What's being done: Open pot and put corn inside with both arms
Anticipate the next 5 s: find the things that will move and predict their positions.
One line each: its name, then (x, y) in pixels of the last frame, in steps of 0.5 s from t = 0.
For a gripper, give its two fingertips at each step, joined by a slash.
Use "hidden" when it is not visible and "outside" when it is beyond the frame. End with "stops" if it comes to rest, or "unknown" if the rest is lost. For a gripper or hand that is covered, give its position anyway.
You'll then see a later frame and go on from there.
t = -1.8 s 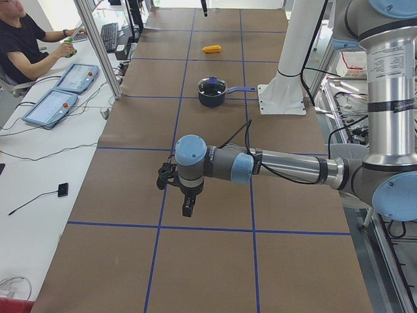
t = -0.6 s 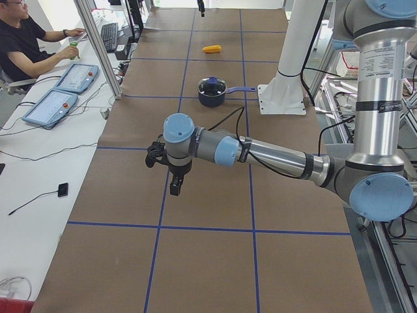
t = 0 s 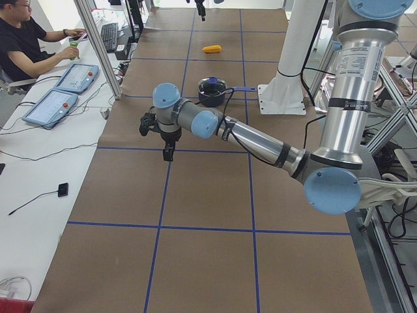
glass lid with blue knob: (212, 85) (212, 85) (212, 85) (212, 85) (212, 85) (212, 85) (212, 85) (212, 85) (209, 85) (205, 83) (200, 81)
robot's left gripper: (170, 153)/(175, 135) (174, 121)/(177, 106) (186, 100)/(187, 88) (196, 87)/(198, 76) (202, 83)/(204, 73) (207, 84)/(209, 74) (209, 87)/(211, 77) (210, 86)/(212, 79) (211, 83)/(212, 76) (206, 79)/(207, 71) (198, 78)/(201, 71)
robot's right gripper: (204, 21)/(201, 16) (206, 25)/(202, 20) (205, 28)/(201, 23) (205, 30)/(200, 25) (205, 36)/(201, 30) (210, 41)/(206, 36) (211, 43)/(207, 37) (212, 44)/(207, 38) (213, 46)/(208, 40) (217, 49)/(212, 43) (218, 50)/(215, 46)

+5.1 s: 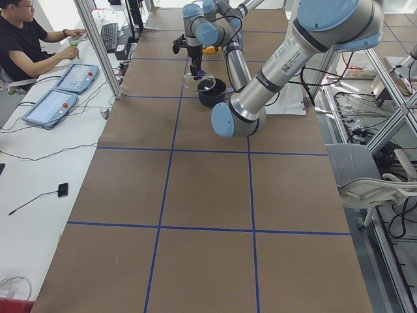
glass lid with blue knob: (199, 81) (195, 93) (193, 107) (191, 121) (187, 132) (185, 137) (183, 142) (182, 147) (182, 155) (181, 161) (181, 164)
yellow corn cob: (212, 49) hidden hidden (208, 57) (213, 69) (214, 78) (215, 86) (214, 93) stops
robot's left gripper: (197, 80)/(199, 73) (191, 92)/(195, 84) (189, 106)/(194, 99) (188, 121)/(193, 114) (183, 132)/(189, 123) (177, 142)/(184, 133) (177, 144)/(183, 135) (177, 150)/(184, 141) (175, 159)/(182, 150) (176, 163)/(182, 153) (174, 164)/(183, 151)
robot's right gripper: (217, 50)/(215, 47) (212, 50)/(209, 47) (210, 49)/(207, 46) (216, 59)/(214, 57) (220, 71)/(218, 69) (218, 77)/(216, 75) (219, 81)/(216, 78) (218, 79)/(214, 75) (215, 78)/(211, 73) stops

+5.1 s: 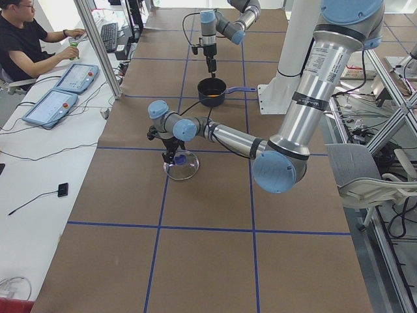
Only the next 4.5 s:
robot's left gripper: (171, 163)/(181, 150) (157, 180)/(167, 164) (162, 205)/(172, 186) (166, 207)/(175, 187) stops
robot's right gripper: (213, 77)/(210, 72) (203, 70)/(201, 65) (196, 64)/(195, 59) (191, 53)/(191, 47) (190, 34)/(188, 28) (195, 16)/(192, 10) (203, 9)/(202, 3) (211, 9)/(210, 3) stops

